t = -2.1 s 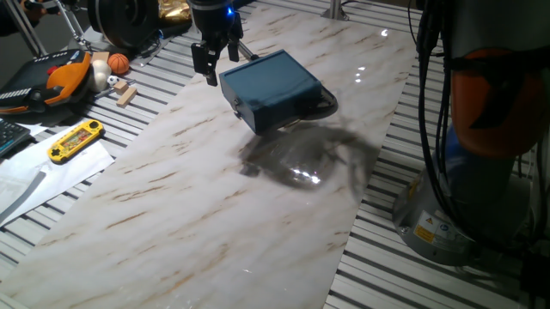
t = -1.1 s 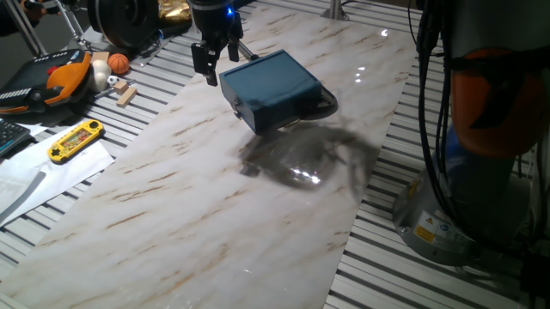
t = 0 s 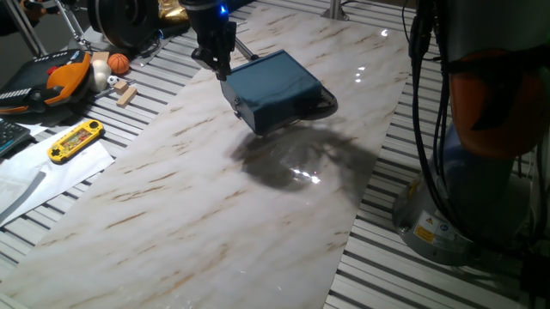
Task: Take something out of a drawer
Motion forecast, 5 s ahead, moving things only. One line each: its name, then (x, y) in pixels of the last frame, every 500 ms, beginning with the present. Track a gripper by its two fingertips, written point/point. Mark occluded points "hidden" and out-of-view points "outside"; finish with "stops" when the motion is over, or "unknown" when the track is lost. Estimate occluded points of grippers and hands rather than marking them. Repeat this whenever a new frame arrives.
gripper: (221, 78)/(227, 71) (223, 75)/(223, 75) (223, 75)/(223, 75) (222, 76)/(222, 76) (221, 83)/(221, 83) (223, 87)/(223, 87) (227, 92)/(227, 92) (228, 92)/(228, 92) (227, 92)/(227, 92) (228, 85)/(228, 85) (229, 84)/(229, 84)

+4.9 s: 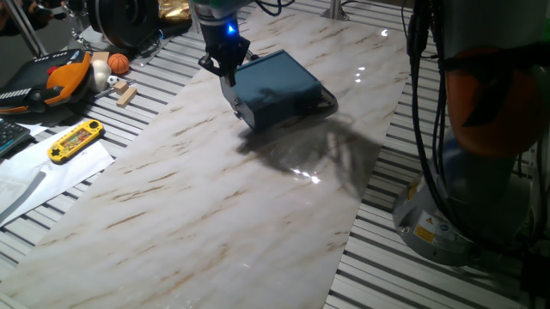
gripper: (230, 83)/(230, 83) (230, 86)/(230, 86) (230, 90)/(230, 90) (230, 91)/(230, 91) (230, 91)/(230, 91) (230, 90)/(230, 90) (228, 92)/(228, 92) (227, 95)/(227, 95) (228, 96)/(228, 96) (221, 100)/(229, 95) (223, 99)/(225, 97)

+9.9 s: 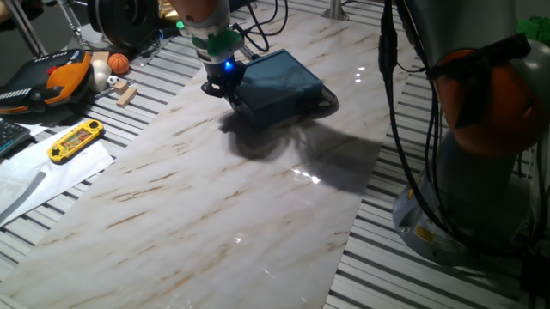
blue drawer: (270, 93) (269, 93) (268, 94) (267, 94) (265, 95) (263, 96) (262, 98) (261, 99) (260, 99) stops
gripper: (228, 99)/(229, 98) (227, 99)/(228, 98) (225, 100)/(227, 99) (224, 101)/(226, 100) (222, 101)/(224, 100) (220, 102)/(222, 101) (219, 103)/(220, 102) (217, 105)/(218, 104) (216, 107)/(217, 106) stops

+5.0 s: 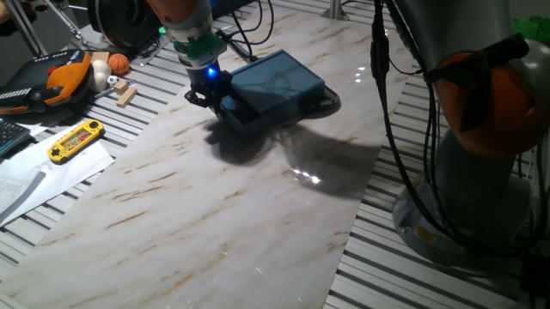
gripper: (214, 110)/(215, 109) (212, 112)/(213, 111) (210, 114)/(211, 113) (209, 116)/(210, 115) (207, 117)/(208, 117) (203, 121)/(210, 116) (197, 121)/(213, 112) (201, 116)/(211, 111) (205, 105)/(214, 99) stops

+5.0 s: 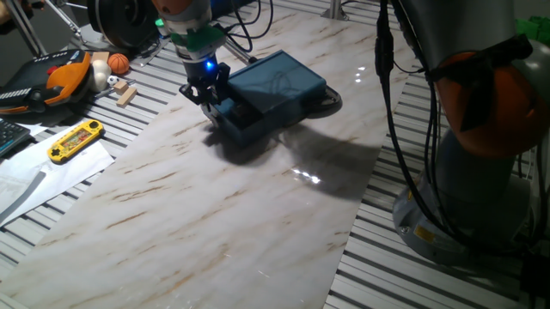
gripper: (206, 108)/(215, 102) (208, 108)/(213, 106) (210, 108)/(210, 108) (208, 109)/(208, 108) (206, 111)/(207, 111) (205, 114)/(206, 113) (204, 115)/(205, 114) (204, 120)/(205, 119) stops

